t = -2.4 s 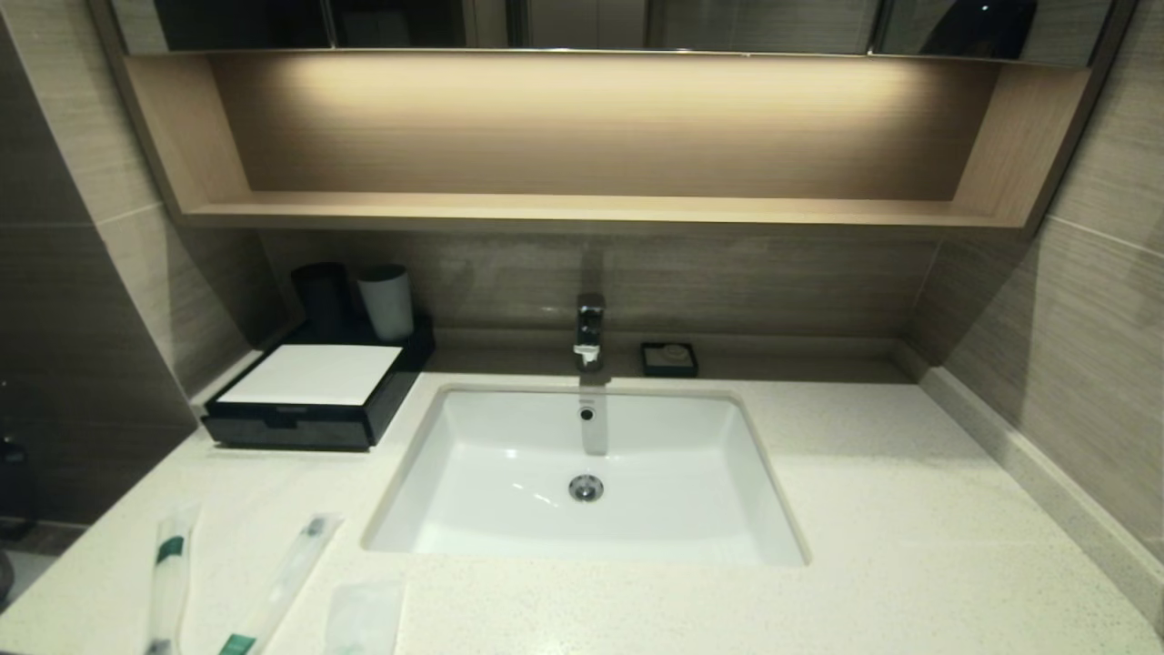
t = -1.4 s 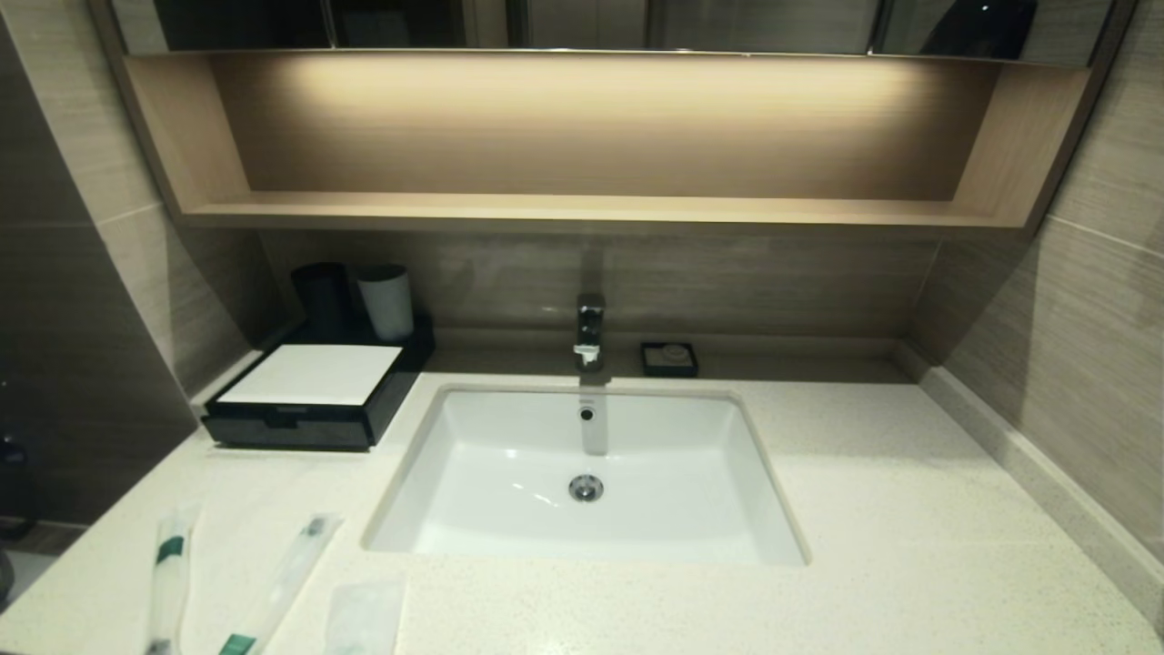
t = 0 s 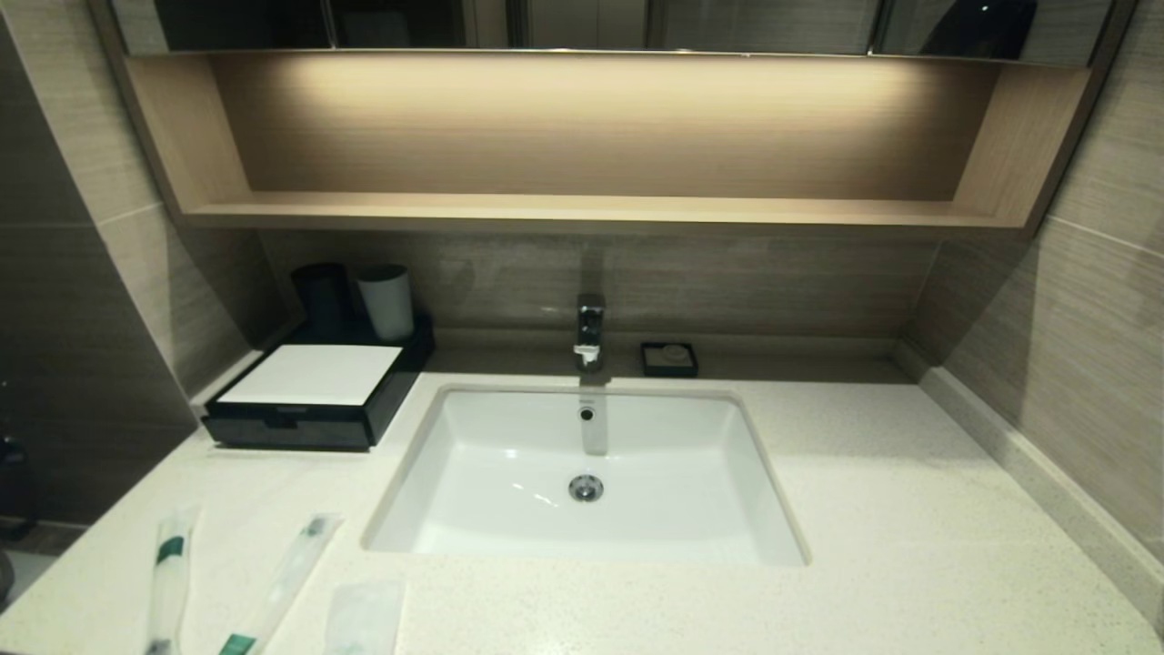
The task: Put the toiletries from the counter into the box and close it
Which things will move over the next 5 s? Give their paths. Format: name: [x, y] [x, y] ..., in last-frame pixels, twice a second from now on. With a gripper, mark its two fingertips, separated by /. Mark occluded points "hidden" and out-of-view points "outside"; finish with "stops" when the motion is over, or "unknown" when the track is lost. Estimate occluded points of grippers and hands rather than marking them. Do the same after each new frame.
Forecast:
robot's left gripper: outside outside outside outside [99, 330]/[103, 329] [178, 408]/[181, 407] [230, 426]/[233, 426] [252, 443]/[254, 443] [268, 436]/[271, 436] [281, 431]/[283, 431] [286, 429]/[288, 429]

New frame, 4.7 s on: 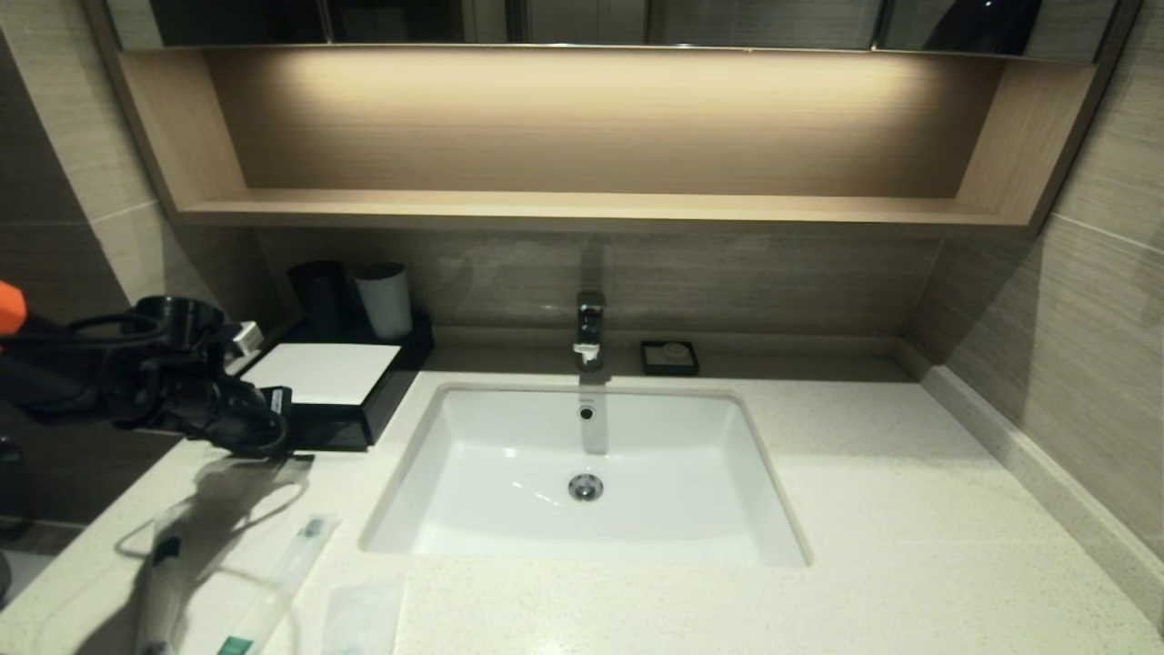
black box drawer: [309, 398] [296, 414] [284, 429] [280, 435] [280, 435] [280, 435] [271, 446] [262, 456] [254, 466] stops
robot's left gripper: [284, 428]/[286, 428] [285, 437]/[287, 437] [277, 466]/[279, 466] [256, 470]/[258, 470] [251, 458]/[253, 458] [250, 448]/[252, 448] [254, 481]/[257, 481] [245, 496]/[248, 496] [229, 508]/[231, 507] [217, 474]/[219, 473] [143, 528]/[146, 528]

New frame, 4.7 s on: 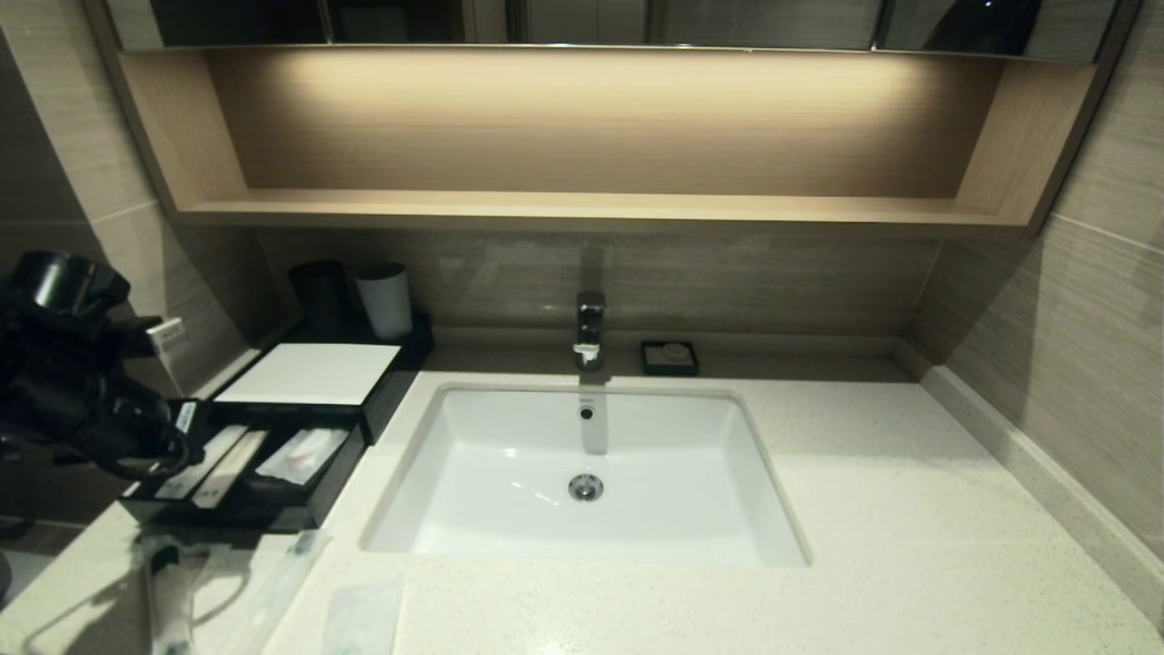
wrapped toiletry with green band: [171, 597] [171, 597] [171, 597] [171, 597] [171, 597] [171, 597] [171, 597] [176, 596] [187, 594] [167, 580] [124, 544]
robot's left gripper: [196, 467]/[199, 467] [136, 561]/[139, 561] [116, 597]/[120, 596] [90, 615]/[148, 596] [46, 643]/[157, 603] [105, 626]/[216, 571] [125, 632]/[240, 574] [153, 626]/[222, 591] [186, 612]/[190, 610] [163, 626]/[167, 624] [111, 582]/[117, 580]

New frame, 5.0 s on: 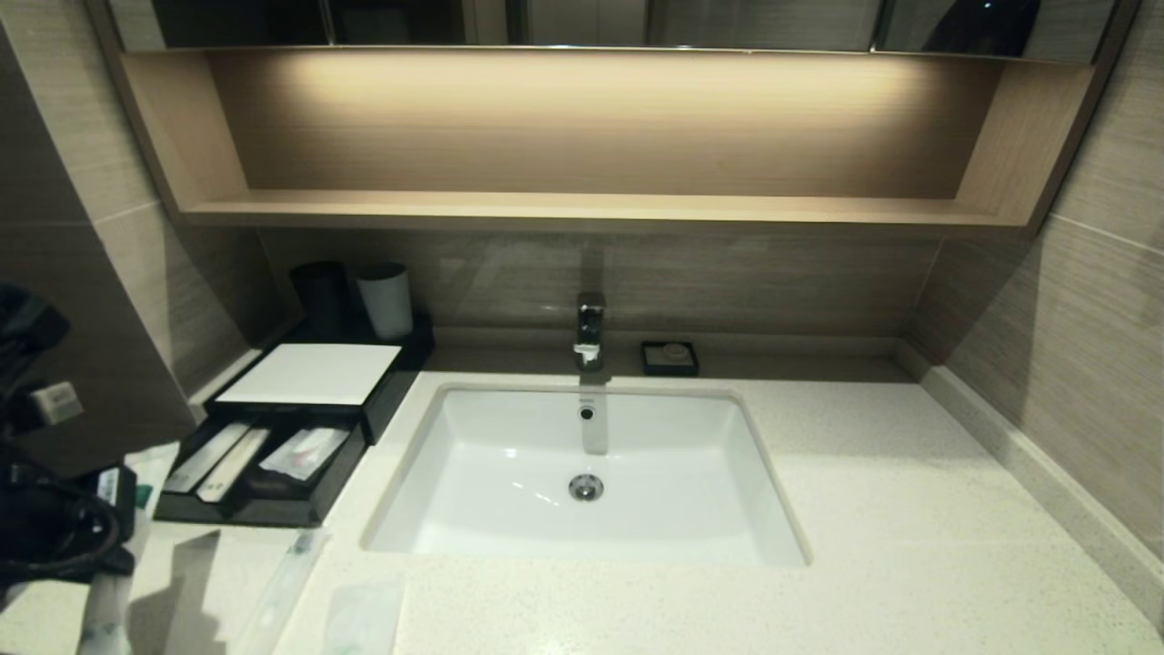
wrapped toiletry with green band: [124, 544] [153, 462] [153, 466] [151, 476] [157, 487] [197, 477] [223, 465] [243, 453] [236, 458] [232, 461] [227, 463]
robot's left gripper: [111, 582]/[117, 580] [149, 478]/[153, 477] [162, 481]/[166, 480] [160, 475]/[163, 474] [154, 495]/[158, 494] [196, 484]/[199, 483] [242, 452]/[245, 452] [253, 450]/[255, 450] [241, 457]/[244, 456] [226, 460]/[229, 460] [221, 465]/[224, 464]

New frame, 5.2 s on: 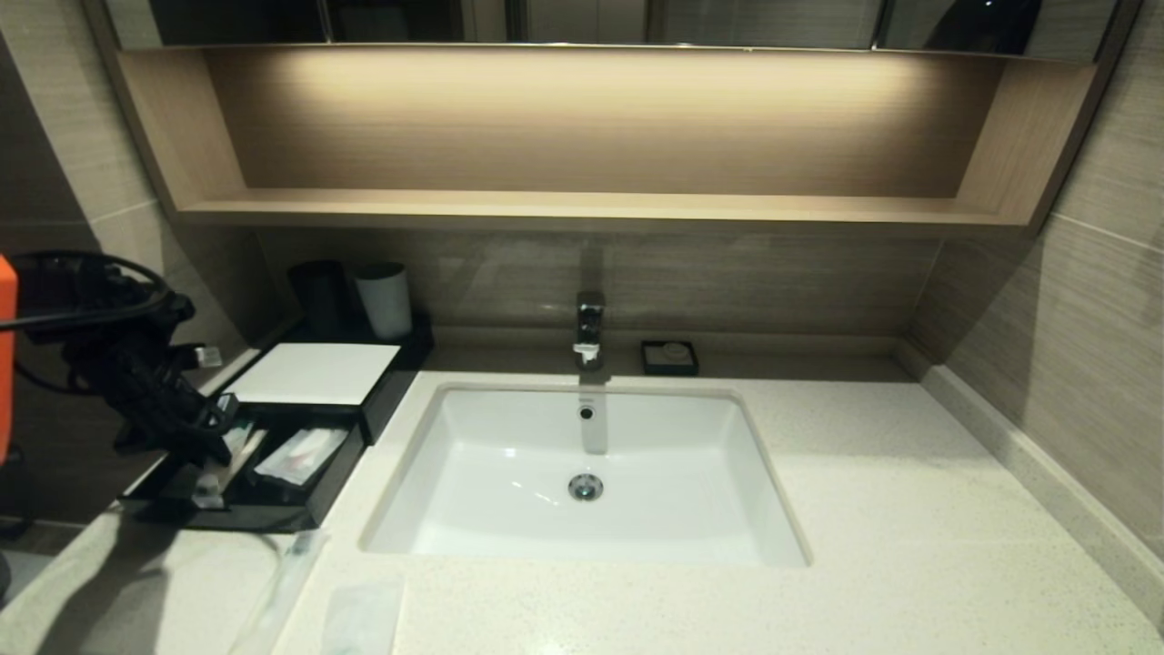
robot's left gripper: [213, 471]/[226, 469] [185, 476]/[246, 464] [158, 467]/[244, 451] [115, 474]/[181, 463] [180, 561]/[182, 561] [248, 576]/[276, 582] [212, 596]/[289, 610] [178, 643]/outside outside outside outside

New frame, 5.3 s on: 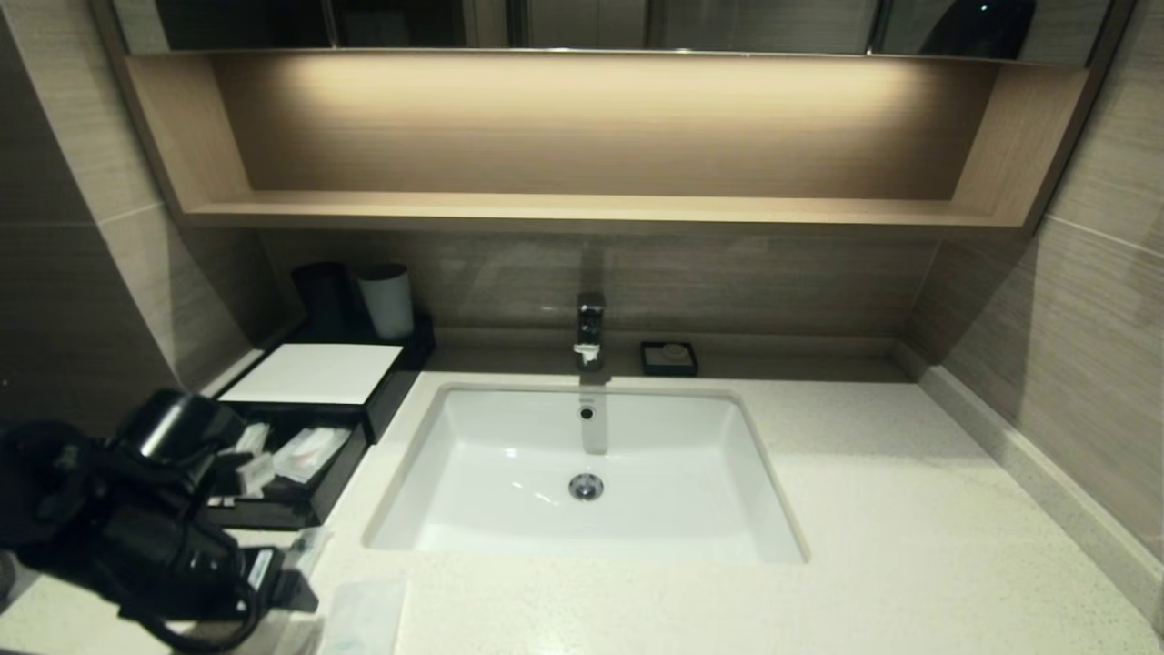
wrapped toothbrush with green label: [273, 606] [273, 606] [273, 606] [273, 606] [271, 604] [260, 581] [237, 547] [210, 523] [188, 502] [200, 496] [229, 471]
robot's left gripper: [198, 634]/[306, 636] outside/[298, 650] [177, 651]/[296, 645] [192, 649]/[306, 641] [222, 650]/[276, 648] [243, 617]/[248, 617] [205, 558]/[210, 558] [178, 474]/[183, 473] [179, 501]/[184, 500] [194, 495]/[199, 494] [229, 462]/[232, 461]

